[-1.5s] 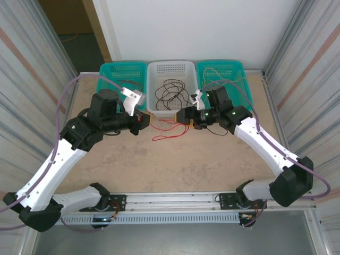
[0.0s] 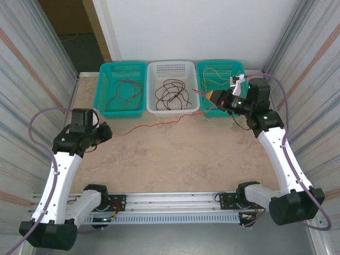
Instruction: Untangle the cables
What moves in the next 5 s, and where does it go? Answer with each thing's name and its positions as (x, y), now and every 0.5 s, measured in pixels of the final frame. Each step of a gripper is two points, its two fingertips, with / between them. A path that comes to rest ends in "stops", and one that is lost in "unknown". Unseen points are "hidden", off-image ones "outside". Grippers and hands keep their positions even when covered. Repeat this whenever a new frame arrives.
red cable: (172, 118) (185, 114) (174, 118) (177, 110) (159, 101) (137, 72) (127, 65) (132, 85) stops
robot's left gripper: (108, 132)/(110, 131) (126, 111)/(136, 111) (168, 115)/(175, 121) (174, 124)/(175, 125) (167, 120)/(167, 120) (127, 74)/(128, 73) (131, 74)/(136, 74) (121, 78)/(137, 76) (99, 97)/(120, 96) (87, 136)/(106, 132) (102, 122)/(120, 122)
robot's right gripper: (208, 96)/(208, 96) (199, 94)/(199, 95) (191, 91)/(191, 91) (190, 86)/(190, 86) (191, 84)/(199, 91) (202, 104)/(211, 111) (204, 109)/(213, 116) (209, 101)/(219, 109) (228, 99)/(243, 107) (238, 124)/(257, 131) (231, 122)/(248, 125)

